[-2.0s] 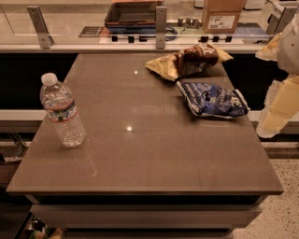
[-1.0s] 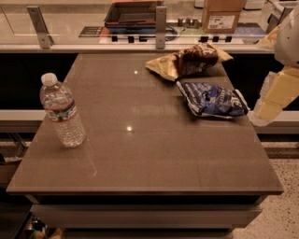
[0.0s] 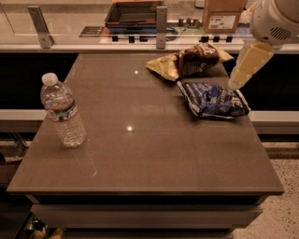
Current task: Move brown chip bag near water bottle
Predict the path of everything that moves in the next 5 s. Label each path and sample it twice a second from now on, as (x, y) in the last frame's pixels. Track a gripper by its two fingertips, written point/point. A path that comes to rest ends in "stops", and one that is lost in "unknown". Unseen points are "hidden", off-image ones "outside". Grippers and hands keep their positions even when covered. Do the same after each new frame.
robot gripper with yellow fingers: (232, 87)/(245, 14) (222, 82)/(235, 15) (212, 76)/(226, 15) (204, 73)/(217, 17) (200, 75)/(211, 20) (197, 77)/(204, 23) (193, 76)/(199, 23) (189, 77)/(194, 27) (188, 81)/(193, 35) (189, 80)/(192, 44) (189, 74)/(191, 52)

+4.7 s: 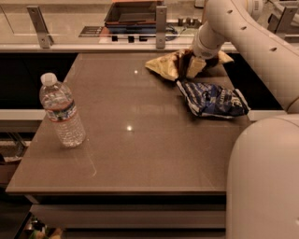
brown chip bag: (189, 63) (189, 62) (188, 61) (188, 61) (190, 57) (197, 53) (202, 48) (203, 42) (201, 40) (195, 43) (188, 50)
robot gripper with yellow fingers: (189, 77)/(191, 48) (189, 72)/(191, 54) (188, 70)/(190, 57) (188, 69)/(190, 56) (192, 64)/(194, 52) (198, 60)/(201, 47) (202, 54)/(204, 42) (202, 50)/(204, 37) (199, 48)/(201, 35) (192, 51)/(195, 38) (185, 57)/(188, 44)

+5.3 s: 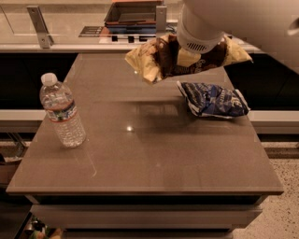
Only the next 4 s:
brown chip bag: (186, 57) (181, 68) (173, 78) (162, 87) (150, 98) (146, 109) (142, 116) (143, 114) (143, 112)
robot gripper with yellow fingers: (183, 65)/(186, 51) (177, 77)/(181, 63) (169, 87)/(173, 73) (159, 96)/(163, 82) (148, 106)/(152, 92) (142, 118)/(146, 104) (138, 125)/(142, 111) (138, 123)/(142, 109) (139, 121)/(143, 107)

